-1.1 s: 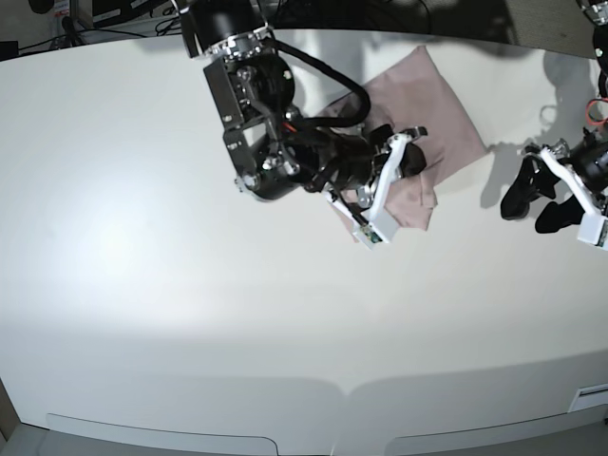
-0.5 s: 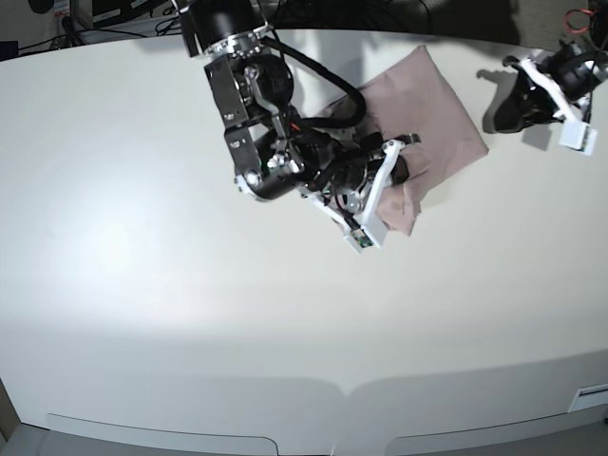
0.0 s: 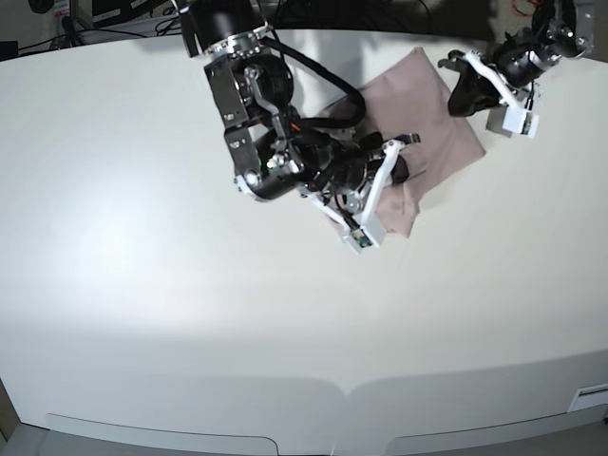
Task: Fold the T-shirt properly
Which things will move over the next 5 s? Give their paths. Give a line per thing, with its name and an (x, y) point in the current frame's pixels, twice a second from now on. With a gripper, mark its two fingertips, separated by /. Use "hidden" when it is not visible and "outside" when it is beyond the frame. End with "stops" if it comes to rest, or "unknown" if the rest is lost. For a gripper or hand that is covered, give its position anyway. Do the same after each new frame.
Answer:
pink T-shirt: (393, 145) (382, 170) (384, 172) (389, 170) (389, 169) (383, 174) (375, 192) (374, 201) (376, 191) (380, 186) (382, 181)
robot's left gripper: (444, 109)/(444, 109) (446, 154)/(446, 154) (444, 152)/(444, 152) (499, 149)/(499, 149) (471, 154)/(471, 154) (404, 112)/(404, 112) (415, 155)/(415, 155) (430, 209)/(430, 209) (437, 232)/(437, 232) (438, 234)/(438, 234) (456, 239)/(456, 239)
robot's right gripper: (420, 188)/(417, 190) (441, 188)/(438, 191) (472, 196)/(446, 216) (489, 192)/(466, 216) (398, 262)/(398, 262) (368, 241)/(368, 241) (311, 221)/(311, 221) (300, 181)/(300, 181) (329, 139)/(329, 140) (356, 128)/(356, 128) (351, 138)/(350, 138)

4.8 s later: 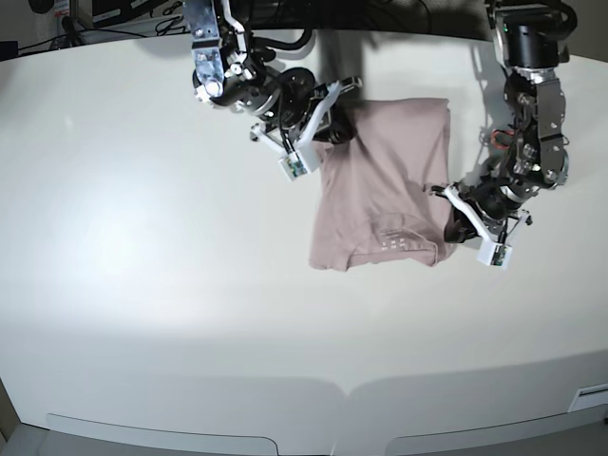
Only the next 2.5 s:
pink T-shirt: (383, 183) (381, 179) (379, 174) (377, 169) stops
robot's left gripper: (442, 234)/(442, 234) (490, 234)/(490, 234) (507, 134)/(507, 134) (528, 32)/(528, 32) outside outside
robot's right gripper: (362, 129)/(362, 129) (306, 174)/(306, 174) (208, 128)/(208, 129) (157, 46)/(156, 46) outside outside

